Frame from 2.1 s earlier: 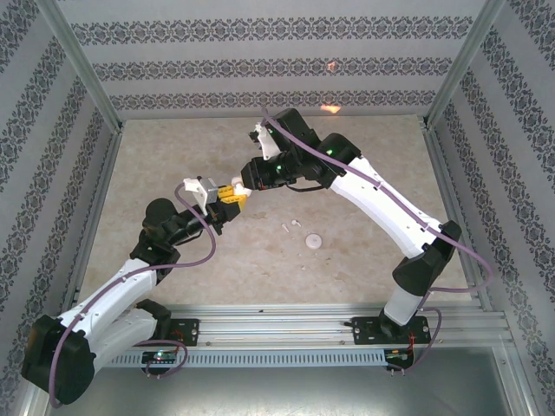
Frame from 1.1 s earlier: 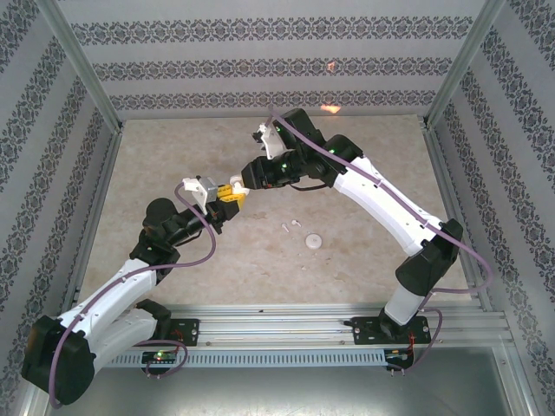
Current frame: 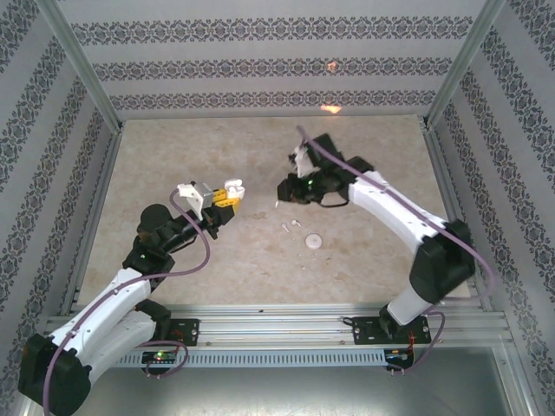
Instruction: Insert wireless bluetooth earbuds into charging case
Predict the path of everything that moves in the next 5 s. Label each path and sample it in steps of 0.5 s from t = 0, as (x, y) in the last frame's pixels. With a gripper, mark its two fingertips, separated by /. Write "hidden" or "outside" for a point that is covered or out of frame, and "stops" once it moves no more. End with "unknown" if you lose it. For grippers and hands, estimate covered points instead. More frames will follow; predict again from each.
white rectangular charging case: (235, 188) (232, 192) (232, 194) (232, 195) (232, 194) (242, 183) (250, 170) (249, 168) (247, 169) stops
white wireless earbud: (277, 204) (272, 243) stops
white wireless earbud: (285, 228) hidden (285, 228) (285, 228) (287, 226) hidden (258, 169) (255, 170) (249, 171) (248, 173) (248, 175)
robot's left gripper: (233, 193)/(237, 197) (230, 198)/(234, 201) (232, 199)/(235, 202) (232, 200)/(235, 203) (231, 200)/(234, 203) (242, 190)/(245, 193) (249, 172)/(252, 176) (248, 170)/(251, 175) (248, 172)/(250, 177) (248, 174)/(251, 178) (250, 177)/(252, 181)
robot's right gripper: (276, 198)/(280, 198) (269, 234)/(278, 234) (273, 219)/(282, 218) (276, 230)/(285, 226) (281, 230)/(284, 229) (283, 180)/(286, 180) (271, 168)/(273, 167) (257, 158)/(259, 158) (249, 161)/(251, 161) (249, 164)/(251, 164) (248, 170)/(253, 171)

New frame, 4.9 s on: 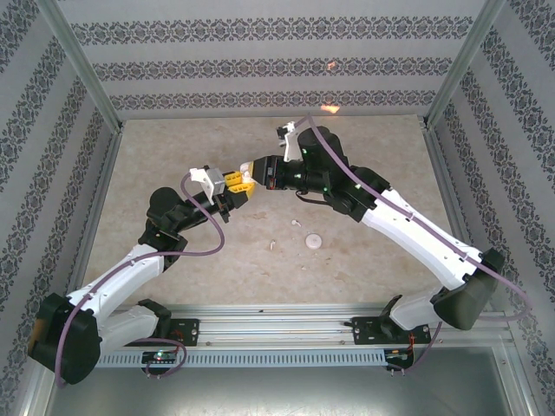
white rectangular charging case: (248, 172) (249, 173) (250, 175) (254, 178) (257, 182) (259, 183) (242, 188) hidden (220, 214) hidden hidden
robot's left gripper: (249, 176)/(252, 180) (250, 178)/(253, 182) (249, 177)/(252, 181) (250, 180)/(253, 185) (255, 184)/(257, 188) (258, 184)/(260, 188) (242, 185)/(245, 187) (228, 215)/(232, 214) (214, 208)/(228, 205) (220, 204)/(232, 203) (236, 221)/(247, 220)
robot's right gripper: (249, 170)/(252, 170) (248, 172)/(257, 172) (252, 173)/(263, 173) (263, 155)/(273, 156) (248, 165)/(252, 166) (257, 171)/(260, 172) (291, 174)/(301, 174) (302, 215)/(314, 215) (306, 221)/(319, 222) (307, 228)/(321, 228) (304, 239)/(317, 239)

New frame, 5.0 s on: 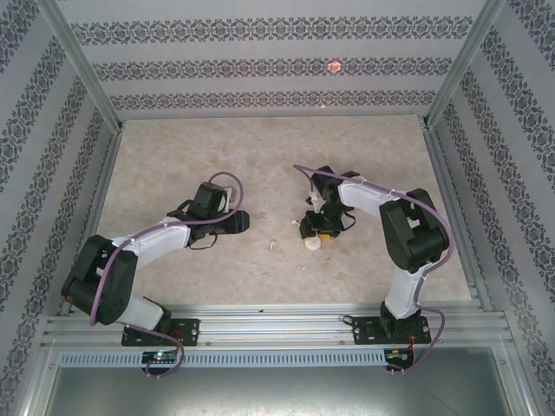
white round charging case: (312, 243) (305, 249) (304, 250) (304, 250) (305, 231) (306, 212) (306, 201) (304, 201) (294, 190) (283, 180) (277, 182)
robot's left gripper: (236, 221)/(247, 220) (237, 219)/(249, 219) (235, 224)/(246, 224) (234, 225)/(246, 225) (233, 225)/(245, 225) (253, 213)/(264, 217) (293, 213)/(305, 226) (299, 198)/(308, 207) (303, 197)/(306, 199) (280, 179)/(282, 181) (276, 182)/(277, 184)
robot's right gripper: (304, 239)/(317, 239) (298, 246)/(312, 247) (298, 245)/(314, 245) (294, 254)/(313, 246) (298, 254)/(311, 247) (300, 227)/(313, 226) (296, 196)/(307, 199) (296, 196)/(307, 199) (295, 195)/(307, 199) (292, 184)/(305, 188) (273, 174)/(278, 175)

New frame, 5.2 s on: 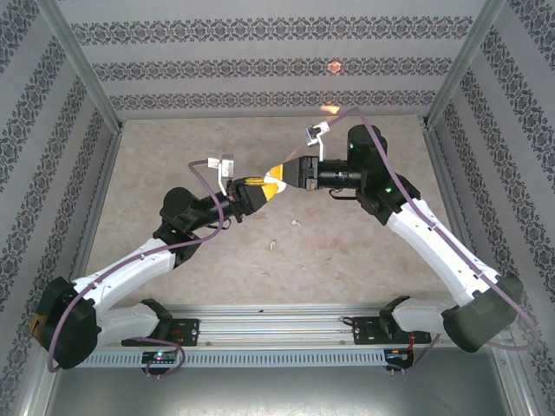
white round charging case: (275, 182) (274, 186) (272, 186) (270, 186) (269, 190) (263, 190) (243, 195) (234, 207) (235, 209) (236, 211) (238, 212)
robot's left gripper: (275, 181)/(275, 183) (262, 172)/(263, 177) (264, 181)/(265, 187) (270, 183)/(271, 188) (270, 189)/(270, 190) (263, 195)/(263, 198) (243, 199)/(245, 201) (234, 212)/(236, 214) (234, 217)/(236, 219) stops
robot's right gripper: (272, 173)/(274, 173) (272, 177)/(273, 177) (270, 177)/(271, 176) (267, 177)/(269, 177) (266, 177)/(268, 176) (270, 176)/(275, 177) (281, 191)/(292, 195) (266, 240)/(276, 240) (268, 240)/(273, 240) (273, 243)/(277, 243) (279, 241)/(286, 240)

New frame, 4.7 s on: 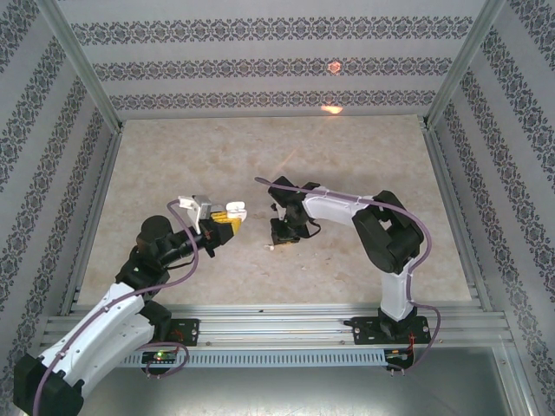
white round charging case: (236, 211) (237, 212) (237, 212) (238, 213) (239, 213) (239, 214) (239, 213) (237, 213) (238, 214) (243, 208) (247, 202)
white wireless earbud: (270, 247) (270, 247) hidden hidden hidden hidden (282, 238) (282, 238) (285, 239) (272, 219) (254, 199)
robot's left gripper: (236, 217)/(237, 219) (237, 217)/(239, 219) (234, 217)/(236, 219) (236, 217)/(238, 219) (238, 218)/(240, 220) (238, 218)/(240, 220) (238, 218)/(240, 220) (236, 217)/(238, 219) (237, 218)/(238, 220) (244, 215)/(245, 217) (248, 206)/(249, 209)
robot's right gripper: (277, 243)/(281, 243) (269, 237)/(279, 236) (263, 249)/(268, 248) (263, 253)/(265, 253) (272, 247)/(275, 247) (279, 240)/(284, 238) (272, 234)/(282, 231) (273, 240)/(283, 235) (279, 239)/(281, 237) (278, 198)/(280, 198) (255, 195)/(256, 194)

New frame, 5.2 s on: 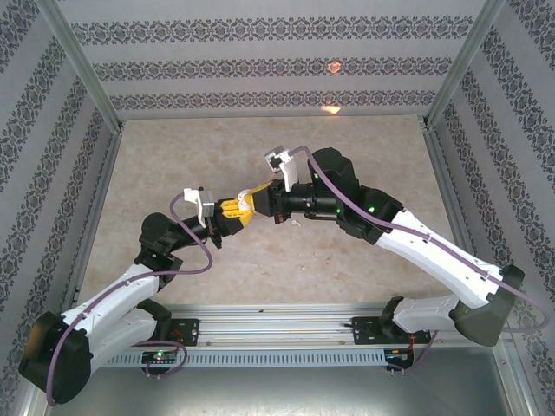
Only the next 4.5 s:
robot's left gripper: (249, 205)/(250, 208) (249, 203)/(250, 207) (249, 203)/(250, 206) (249, 205)/(251, 208) (250, 204)/(251, 207) (250, 204)/(251, 207) (248, 204)/(249, 207) (242, 201)/(244, 204) (238, 201)/(241, 204) (237, 203)/(240, 206)
robot's right gripper: (247, 197)/(248, 196) (245, 197)/(246, 196) (244, 191)/(245, 191) (243, 195)/(244, 194) (242, 201)/(247, 197) (242, 202)/(252, 194) (248, 196)/(255, 191) (239, 198)/(249, 193) (229, 196)/(241, 192) (231, 202)/(242, 198)

